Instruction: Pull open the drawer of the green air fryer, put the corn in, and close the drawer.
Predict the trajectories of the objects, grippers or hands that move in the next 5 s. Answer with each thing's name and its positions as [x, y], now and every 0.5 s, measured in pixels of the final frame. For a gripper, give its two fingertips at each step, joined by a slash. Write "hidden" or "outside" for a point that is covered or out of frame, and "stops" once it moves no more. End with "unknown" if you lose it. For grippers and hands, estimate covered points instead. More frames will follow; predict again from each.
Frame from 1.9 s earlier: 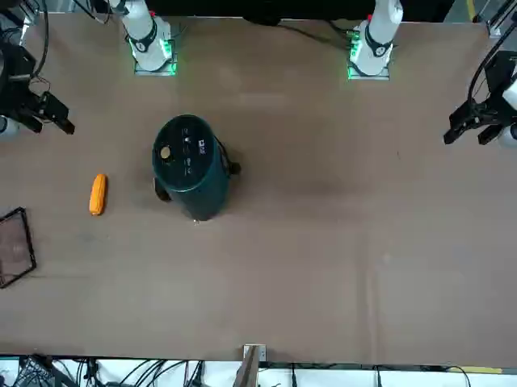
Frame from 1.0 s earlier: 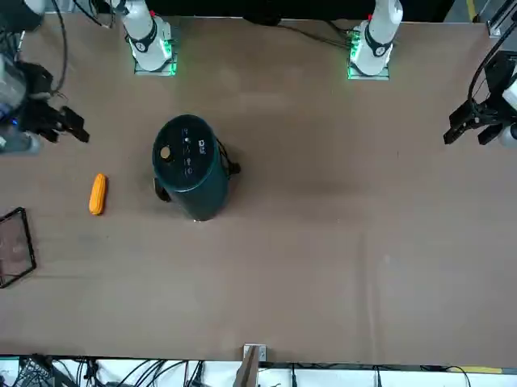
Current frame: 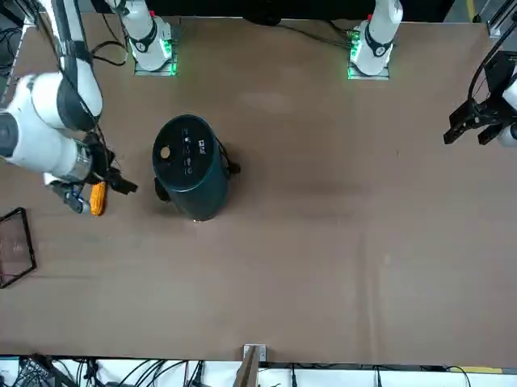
green air fryer drawer: [183, 187] [183, 187] [183, 187] [183, 187] [183, 187] [183, 187] [183, 187] [181, 188] [175, 191] [165, 194] [161, 197]
left gripper: [136, 189]/[115, 167] [143, 195]/[132, 170] [149, 199]/[143, 171] [153, 199]/[149, 172] [157, 199]/[154, 172] [164, 197]/[161, 171] [166, 194]/[163, 177] [162, 194]/[160, 183] [155, 198]/[152, 187] [143, 204]/[141, 192] [138, 209]/[136, 196]

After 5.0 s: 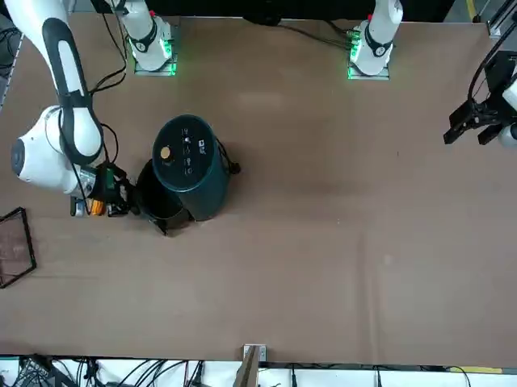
orange corn cob: [98, 194] [98, 194] [98, 194] [98, 194] [98, 194] [98, 194] [98, 194] [97, 195] [101, 192] [120, 188] [143, 193]
left gripper: [138, 209]/[136, 196] [137, 212]/[136, 193] [136, 213]/[131, 186] [116, 210]/[108, 185] [104, 200]/[93, 193] [104, 199]/[96, 194] [106, 200]/[99, 195] [106, 200]/[99, 195] [109, 196]/[103, 191] [128, 192]/[121, 187] [147, 195]/[140, 189]

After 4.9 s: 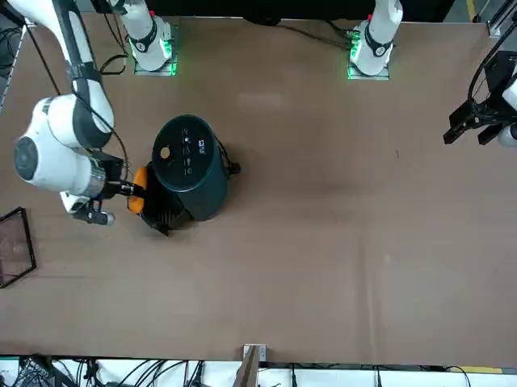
orange corn cob: [139, 190] [156, 200] [164, 208] [165, 210] [165, 210] [165, 210] [165, 210] [165, 210] [165, 210] [167, 207] [168, 203]
left gripper: [145, 193]/[139, 189] [152, 199]/[144, 192] [145, 200]/[137, 193] [128, 202]/[116, 191] [124, 208]/[111, 187] [129, 216]/[123, 191] [130, 217]/[126, 191] [133, 218]/[129, 191] [135, 213]/[133, 196] [138, 209]/[136, 196] [141, 208]/[138, 194]

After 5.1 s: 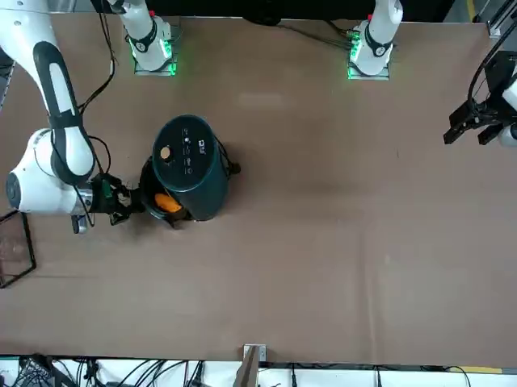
orange corn cob: [168, 202] [172, 200] [177, 198] [178, 198] [178, 198] hidden hidden hidden hidden hidden hidden
green air fryer drawer: [165, 193] [170, 193] [174, 192] [175, 192] [177, 191] [180, 190] stops
left gripper: [141, 207]/[139, 193] [147, 206]/[145, 193] [152, 205]/[149, 192] [153, 205]/[150, 192] [154, 203]/[152, 190] [159, 201]/[157, 188] [160, 200]/[158, 187] [161, 199]/[160, 186] [160, 200]/[157, 180] [151, 196]/[142, 172] [130, 182]/[114, 163]

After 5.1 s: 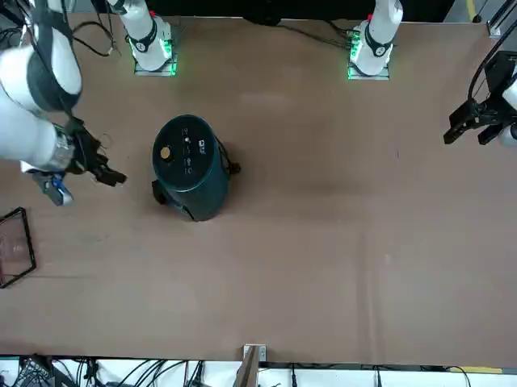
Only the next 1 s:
left gripper: [125, 179]/[107, 160] [96, 161]/[69, 156] [73, 146]/[40, 147]

